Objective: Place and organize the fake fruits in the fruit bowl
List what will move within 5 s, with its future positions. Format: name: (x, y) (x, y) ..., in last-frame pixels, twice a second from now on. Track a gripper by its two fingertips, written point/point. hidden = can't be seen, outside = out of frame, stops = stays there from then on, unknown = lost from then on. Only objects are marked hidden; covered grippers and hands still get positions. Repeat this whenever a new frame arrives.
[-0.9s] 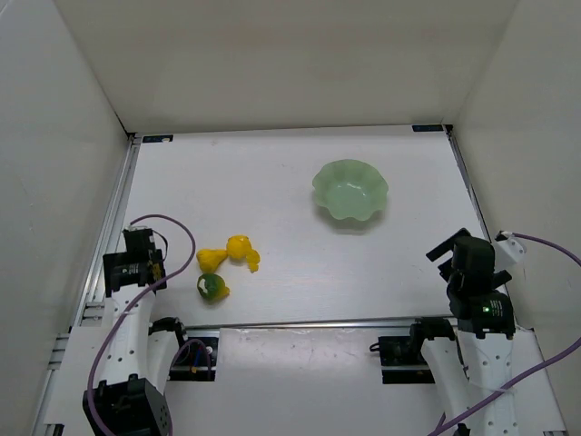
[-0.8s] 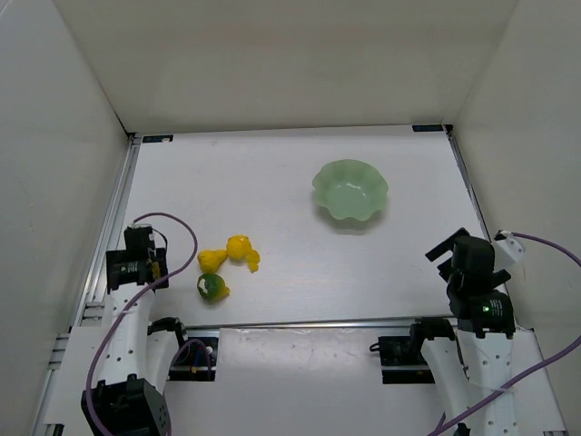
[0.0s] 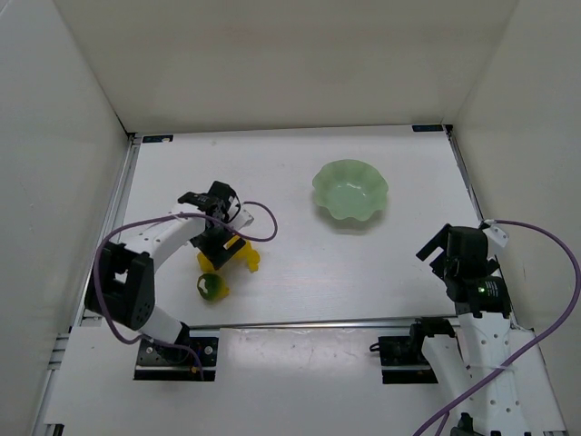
yellow fake pear: (211, 260) (209, 255) (247, 180) (327, 176) (350, 191) (351, 188) stops
green and yellow fake citrus: (212, 288) (212, 288) (212, 288) (212, 288) (212, 288) (212, 288) (212, 288) (242, 269) (304, 232) (354, 204) (352, 204)
yellow fake lemon with lumpy extension: (242, 252) (243, 251) (229, 222) stops
robot's left gripper: (198, 247)/(217, 267) (198, 251)/(212, 264) (228, 174)/(244, 188) (328, 157)/(339, 173) (324, 155)/(342, 178) (152, 130)/(187, 136) (115, 231)/(148, 227) (117, 226)/(150, 222) (169, 209)/(198, 217) (215, 198)/(238, 212) (217, 218)/(235, 228)
robot's right gripper: (428, 251)/(457, 274) (428, 251)/(457, 274) (422, 246)/(451, 267) (420, 244)/(449, 264) (394, 232)/(426, 243) (255, 263)/(273, 240) (203, 299)/(215, 272) (210, 291)/(220, 275) (312, 183)/(331, 182) (343, 191)/(373, 195) (356, 180)/(388, 185)

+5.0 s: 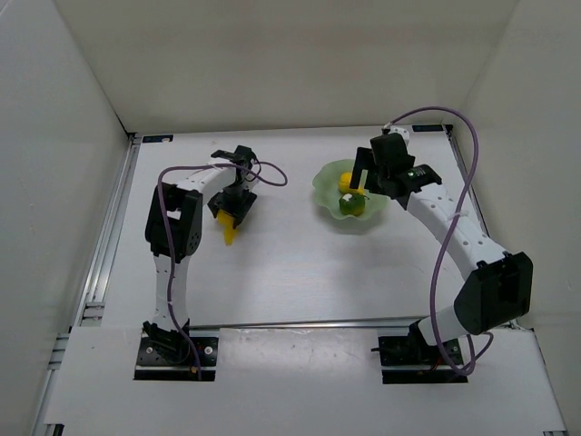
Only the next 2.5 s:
yellow fake lemon with lumpy extension: (228, 223) (256, 192) (333, 181) (332, 191) stops
robot's left gripper: (218, 219)/(235, 227) (249, 185)/(265, 198) (331, 167)/(344, 184) (315, 147)/(333, 170) (107, 183)/(141, 183) (115, 263)/(149, 261)
robot's right gripper: (357, 181)/(389, 186) (381, 193)/(414, 202) (422, 203)/(455, 219) (429, 209)/(463, 228) (414, 237)/(446, 255) (406, 242)/(436, 259)

